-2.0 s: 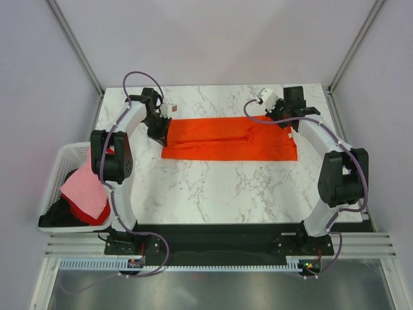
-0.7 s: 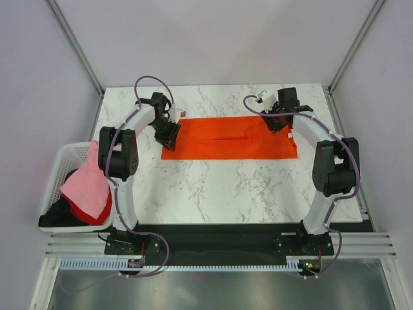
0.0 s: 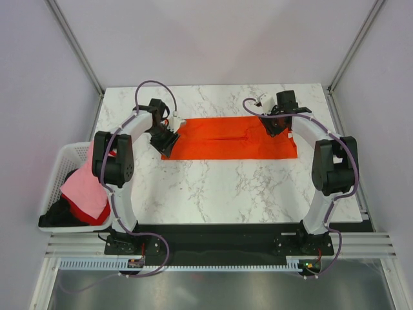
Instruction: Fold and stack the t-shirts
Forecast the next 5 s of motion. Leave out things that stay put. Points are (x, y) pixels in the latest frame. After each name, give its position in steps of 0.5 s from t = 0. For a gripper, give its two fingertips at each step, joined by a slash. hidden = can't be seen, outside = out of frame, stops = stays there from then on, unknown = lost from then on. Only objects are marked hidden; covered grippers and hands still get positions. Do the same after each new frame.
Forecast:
orange t-shirt: (230, 138) (226, 145) (221, 153) (218, 150) (215, 150) (213, 152) (213, 155) (217, 153) (221, 149) stops
robot's left gripper: (164, 153)/(170, 157) (167, 158)/(167, 158) (167, 189)/(167, 189) (178, 199)/(181, 202) (194, 178)/(197, 182) (195, 190)/(197, 192) (207, 200)/(208, 203) (231, 195)/(232, 198) (229, 150)/(235, 164) (180, 187)/(192, 185) (186, 195)/(196, 191)
robot's right gripper: (267, 133)/(272, 129) (267, 135)/(272, 131) (267, 138)/(272, 134) (255, 125)/(259, 121) (254, 108)/(259, 104) (258, 128)/(263, 124) (251, 122)/(255, 119) (238, 112)/(243, 108) (248, 96)/(257, 93) (246, 180)/(253, 182) (243, 203)/(251, 206)

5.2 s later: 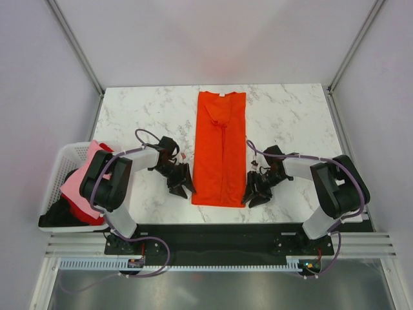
orange t-shirt: (221, 149) (221, 149) (221, 144) (221, 131) (221, 125) stops
robot's left gripper: (188, 197)/(196, 193) (192, 199)/(195, 197) (194, 197)/(194, 197) (195, 160)/(195, 160) (200, 140)/(200, 140) (200, 135)/(200, 135) (186, 135)/(201, 133) (187, 153)/(198, 148) (193, 156)/(201, 151) (194, 158)/(200, 154) (198, 156)/(198, 156)
robot's right gripper: (241, 203)/(248, 206) (241, 204)/(245, 206) (243, 201)/(243, 201) (243, 166)/(243, 166) (243, 140)/(243, 140) (242, 135)/(242, 135) (240, 131)/(247, 132) (246, 154)/(253, 157) (243, 155)/(250, 160) (241, 155)/(246, 160) (241, 159)/(241, 159)

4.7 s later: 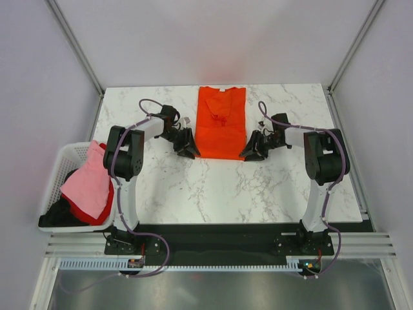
orange t-shirt: (221, 123) (221, 125) (222, 131) (223, 135) (224, 131) (226, 126) (227, 126) (227, 127) (244, 140) (279, 171) (309, 192)
robot's left gripper: (195, 158)/(200, 155) (198, 156)/(198, 156) (198, 153)/(198, 153) (198, 152)/(198, 152) (202, 109)/(210, 108) (204, 113)/(209, 112) (211, 135)/(214, 134) (211, 141)/(214, 140) (202, 126)/(208, 126) (194, 137)/(199, 138) (192, 135)/(198, 136)
robot's right gripper: (240, 156)/(244, 160) (241, 159)/(241, 159) (247, 158)/(247, 158) (249, 160)/(249, 160) (244, 104)/(250, 106) (250, 107)/(258, 109) (248, 120)/(256, 122) (239, 124)/(243, 125) (256, 134)/(256, 134) (303, 171)/(303, 171) (334, 194)/(334, 194)

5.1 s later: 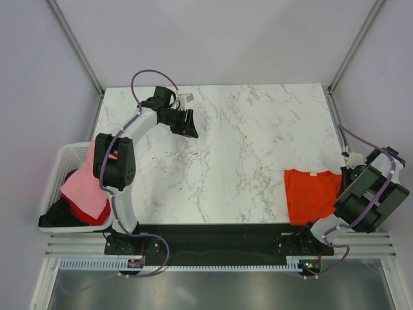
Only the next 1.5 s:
orange t-shirt: (315, 197) (325, 198) stops
robot's left gripper: (192, 136)/(198, 136) (190, 135)/(196, 136) (188, 130)/(196, 132) (176, 116)/(192, 121)
robot's right gripper: (339, 196)/(339, 196) (347, 198)/(347, 198) (348, 175)/(366, 176) (287, 139)/(304, 131)

